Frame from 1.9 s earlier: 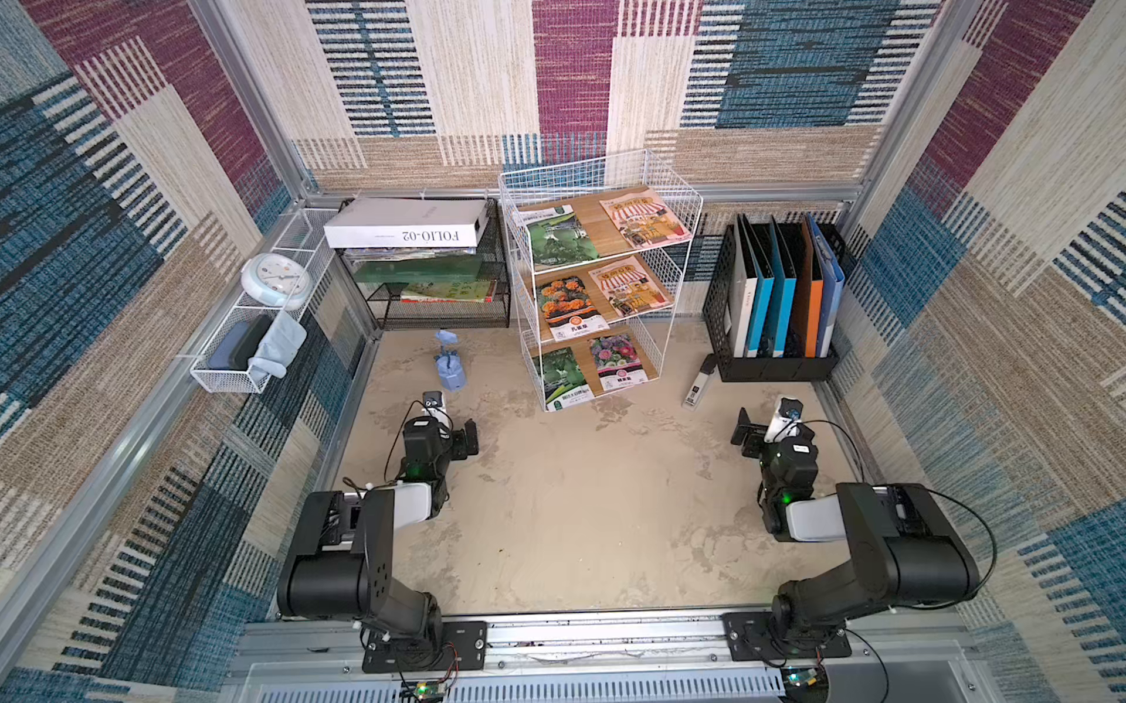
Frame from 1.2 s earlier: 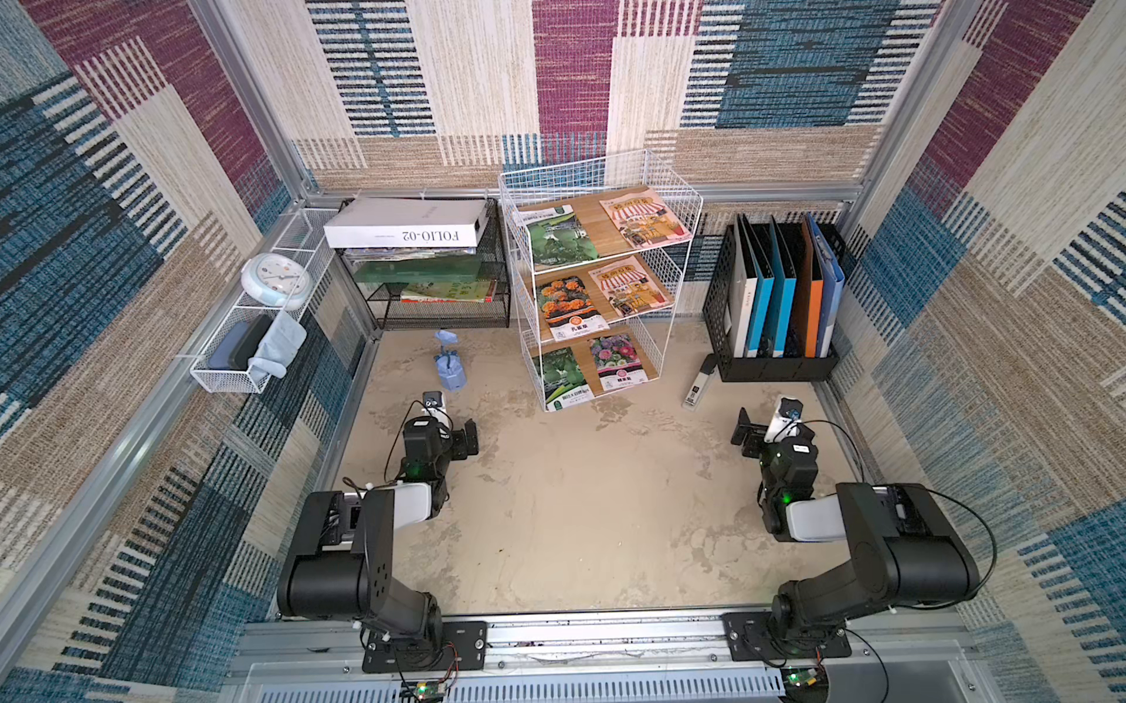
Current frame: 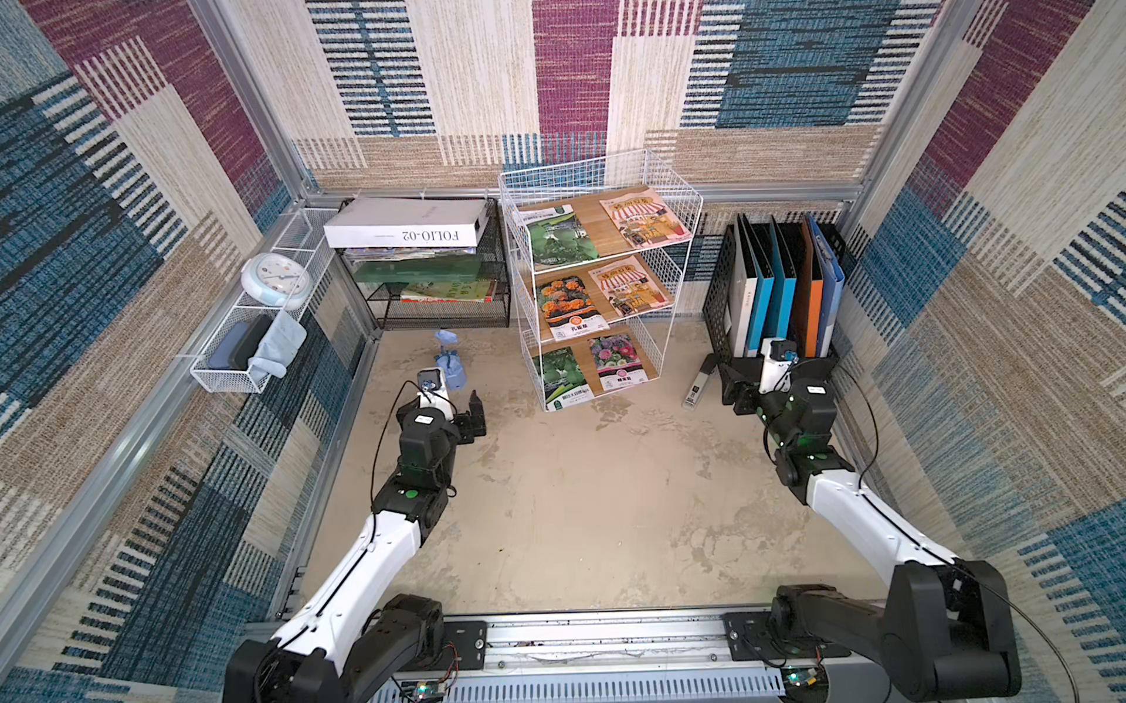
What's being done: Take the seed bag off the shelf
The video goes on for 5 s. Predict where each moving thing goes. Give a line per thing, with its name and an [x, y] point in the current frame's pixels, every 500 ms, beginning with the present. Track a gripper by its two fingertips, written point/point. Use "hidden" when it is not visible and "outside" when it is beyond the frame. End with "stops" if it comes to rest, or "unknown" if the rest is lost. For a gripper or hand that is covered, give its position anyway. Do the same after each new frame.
white wire shelf with wooden tiers: [598, 278] [598, 278] [598, 278] [598, 278] [598, 278] [598, 278] [600, 278] [606, 282] [623, 291] stops
pink and orange seed bag: [644, 220] [644, 220] [644, 220] [644, 220] [644, 220] [644, 220] [645, 218] [651, 228] [670, 249] stops
robot's left gripper: [423, 398]/[474, 394] [482, 379]/[534, 387] [515, 340]/[566, 345] [513, 321]/[558, 321] [511, 318]/[546, 317] [510, 316]/[540, 314] [534, 318]/[542, 318] [532, 321]/[536, 321] stops
robot's right gripper: [723, 365]/[761, 362] [692, 312]/[722, 299] [666, 297]/[690, 283] [665, 291]/[688, 278] [663, 282]/[683, 272] [663, 275]/[673, 270] [668, 271]/[669, 270] [672, 282]/[674, 281] [692, 316]/[695, 316] stops

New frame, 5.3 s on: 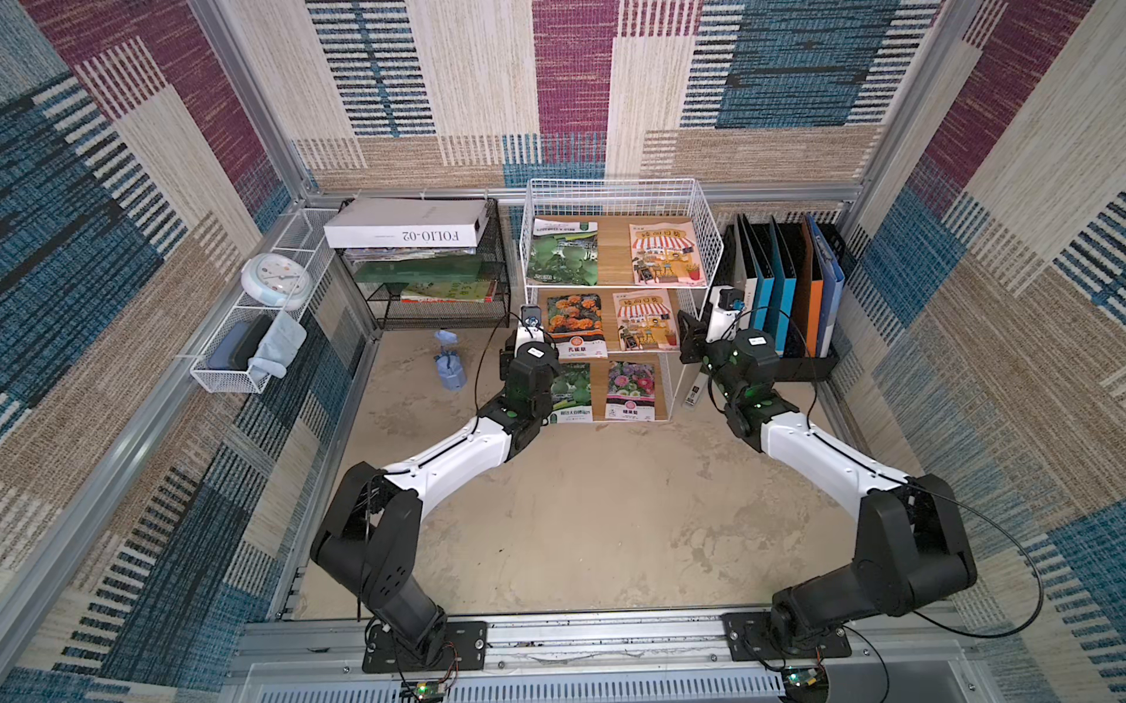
robot's left gripper: [514, 333]/[533, 333] [496, 336]/[534, 337] [485, 341]/[535, 343] [460, 370]/[517, 377] [467, 401]/[521, 411] [485, 405]/[537, 417] [488, 402]/[539, 412] [488, 402]/[539, 412] [488, 401]/[539, 411] [489, 400]/[540, 410] [499, 393]/[549, 406]
robot's right gripper: [680, 312]/[696, 311] [670, 310]/[704, 307] [676, 322]/[715, 318] [679, 361]/[719, 339] [653, 321]/[691, 283] [658, 295]/[685, 250] [645, 303]/[661, 259] [651, 299]/[667, 259] [657, 285]/[673, 251] [657, 283]/[669, 258] [670, 272]/[671, 271]

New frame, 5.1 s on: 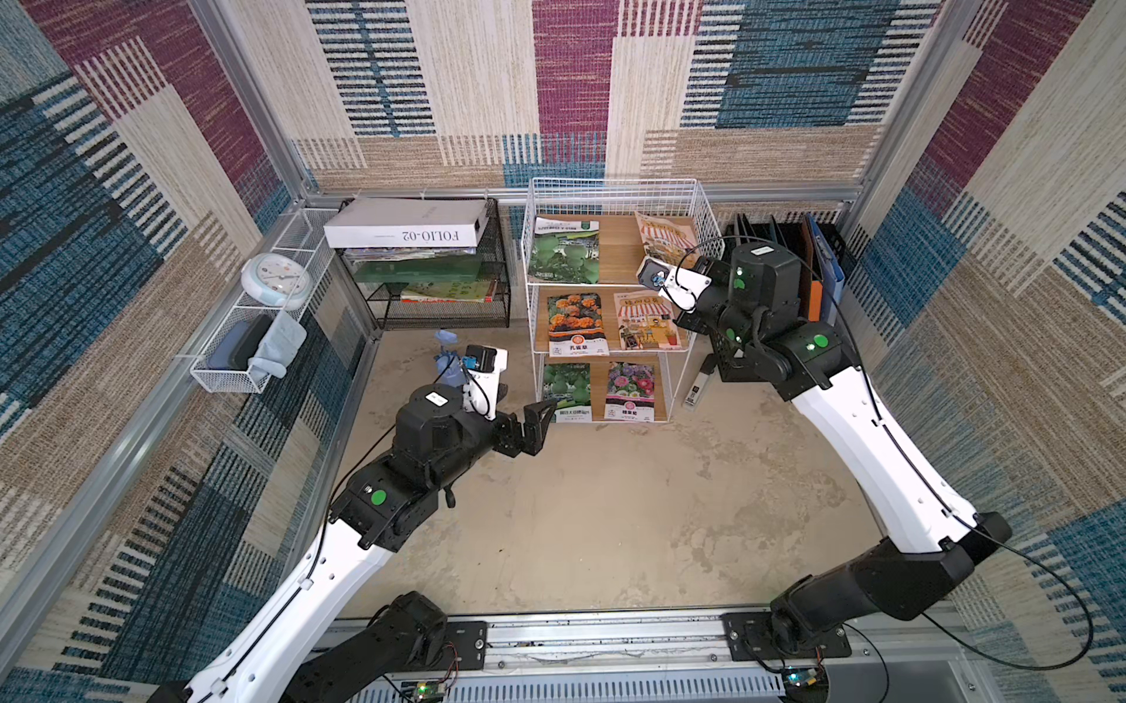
pink and orange seed bag: [670, 246] [674, 257] [651, 281] [642, 294] [639, 301] [634, 302] [633, 306] [640, 339] [654, 421] [702, 478] [752, 498]
robot's left gripper: [507, 387]/[556, 402] [544, 351]/[586, 362] [596, 334]/[628, 319] [610, 320]/[640, 294] [620, 304]/[636, 287] [625, 304]/[633, 295] [628, 304]/[629, 302] [630, 325]/[632, 324] [650, 423]/[652, 423] [699, 483]/[701, 483] [751, 497]/[752, 497]
robot's right gripper: [672, 275]/[673, 272] [675, 300]/[676, 298] [661, 320]/[662, 318] [653, 337]/[654, 334] [646, 349]/[647, 347] [638, 349]/[640, 346] [640, 350]/[641, 347] [651, 392]/[689, 336] [689, 375]/[746, 347] [733, 404]/[795, 401] [738, 410]/[798, 414]

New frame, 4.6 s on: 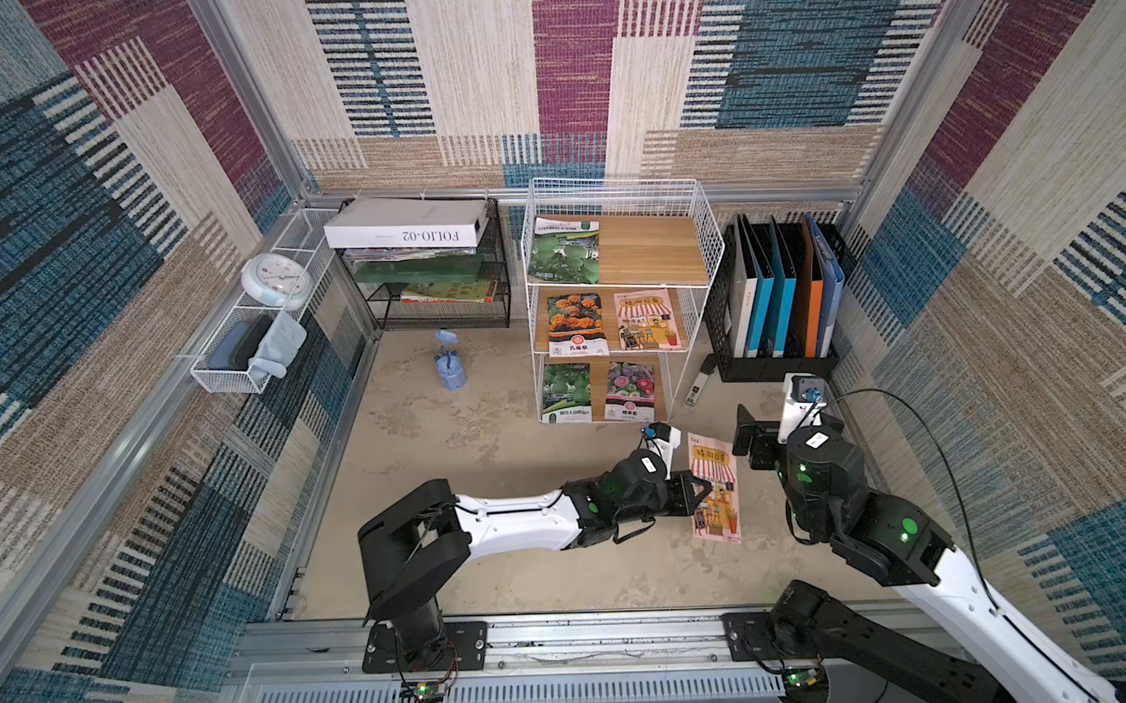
pink and orange seed bag: [713, 487] [762, 501] [771, 506] stops
robot's left gripper: [710, 489]/[712, 488] [761, 494]/[763, 494] [774, 506]/[776, 505] [771, 511]/[773, 510] [749, 512]/[780, 507] [711, 513]/[753, 511] [662, 471]/[708, 474] [547, 419]/[587, 408] [530, 395]/[563, 381] [526, 389]/[554, 373] [522, 389]/[549, 372]
robot's right gripper: [740, 408]/[801, 408] [736, 412]/[797, 415] [733, 416]/[793, 418] [725, 418]/[784, 418] [726, 419]/[785, 418] [729, 413]/[788, 413] [699, 360]/[760, 343] [625, 339]/[661, 291] [581, 305]/[597, 266] [563, 309]/[575, 275] [559, 298]/[571, 270]

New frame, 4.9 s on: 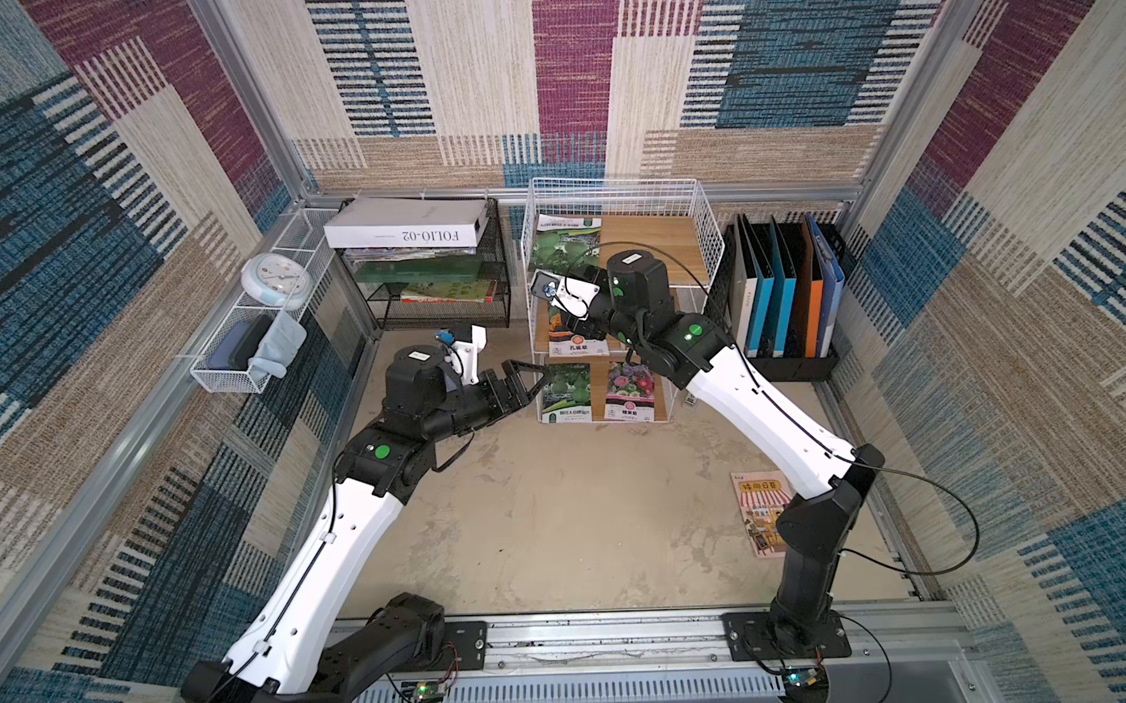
green seed bag with white header: [566, 248] [569, 248] [571, 248] [575, 244] [577, 258] [585, 274] [570, 295] [562, 304] [559, 312] [559, 332] [591, 403]
robot's left gripper: [522, 389]/[550, 372] [521, 389]/[548, 371] [520, 389]/[547, 371] [520, 389]/[546, 371] [524, 366]/[550, 348] [529, 339]/[550, 315] [541, 309]/[557, 281] [550, 308]/[559, 290] [556, 308]/[557, 305] [554, 322]/[556, 320] [579, 385]/[580, 384]
robot's right gripper: [559, 300]/[571, 271] [559, 289]/[569, 266] [560, 288]/[567, 273] [568, 286]/[570, 283] [574, 295]/[575, 293] [587, 317]/[588, 315] [576, 342]/[577, 339] [561, 358]/[561, 356] [560, 365]/[560, 362] [572, 384]/[579, 351] [616, 380]/[658, 325]

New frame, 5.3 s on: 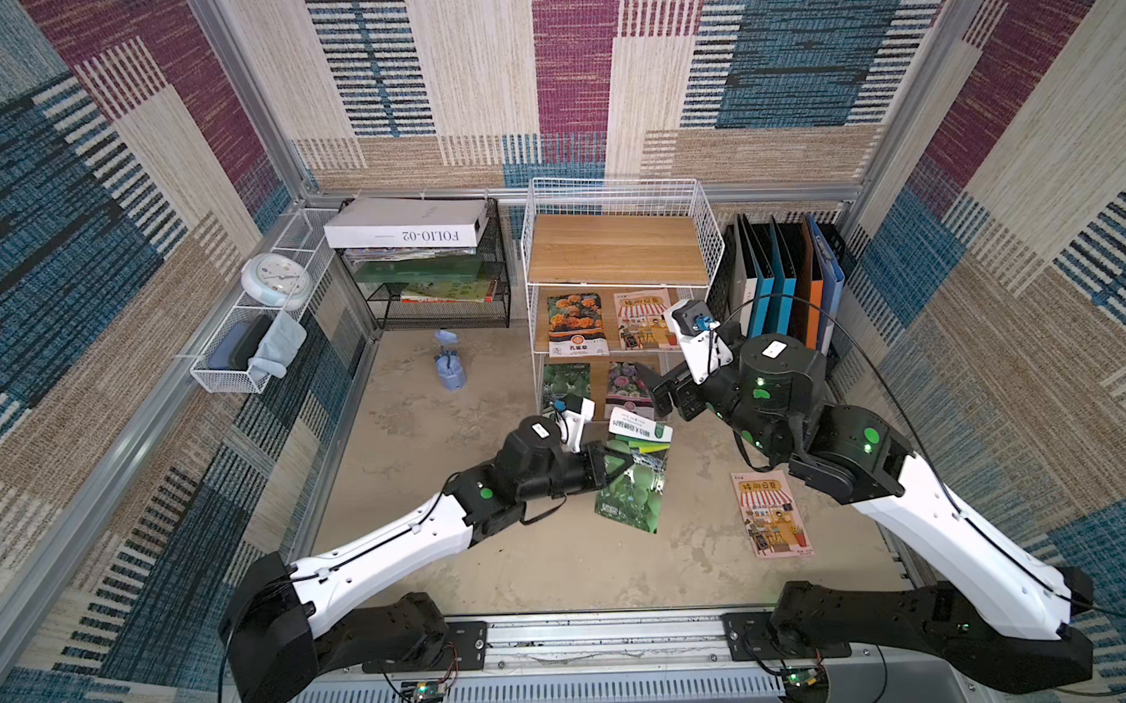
green seed bag with white header: [633, 469] [676, 492] [704, 504] [709, 509] stops
robot's left gripper: [630, 460]/[632, 459] [695, 490]/[697, 490] [705, 499]/[707, 498] [702, 506]/[704, 505] [708, 510]/[711, 509] [699, 511]/[717, 506] [683, 510]/[712, 501] [619, 502]/[650, 491] [546, 462]/[575, 447] [580, 434]/[602, 419] [575, 428]/[595, 414]
robot's right gripper: [637, 365]/[691, 328] [657, 395]/[713, 369] [663, 416]/[716, 393] [665, 422]/[718, 399] [667, 424]/[720, 401] [668, 425]/[721, 402] [667, 425]/[720, 402] [660, 424]/[712, 401] [637, 400]/[671, 365] [628, 379]/[643, 353] [629, 359]/[641, 338]

